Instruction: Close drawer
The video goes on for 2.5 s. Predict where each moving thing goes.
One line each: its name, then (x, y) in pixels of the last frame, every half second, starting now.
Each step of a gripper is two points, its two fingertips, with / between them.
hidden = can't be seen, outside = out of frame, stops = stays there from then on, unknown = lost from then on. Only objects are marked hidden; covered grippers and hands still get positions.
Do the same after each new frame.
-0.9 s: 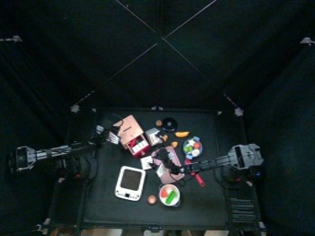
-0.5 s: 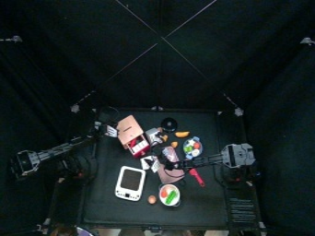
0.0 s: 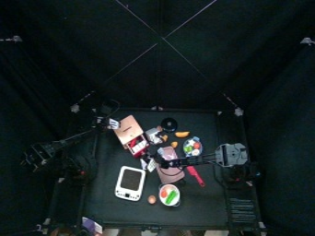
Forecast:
red drawer: (138, 145) (136, 144) (135, 142) (132, 139) (131, 138) (130, 137)
robot's right gripper: (140, 160)/(144, 154) (143, 154)/(144, 153) (139, 152)/(140, 150) (133, 147)/(134, 146) (130, 145)/(131, 144) (129, 144)/(130, 143)

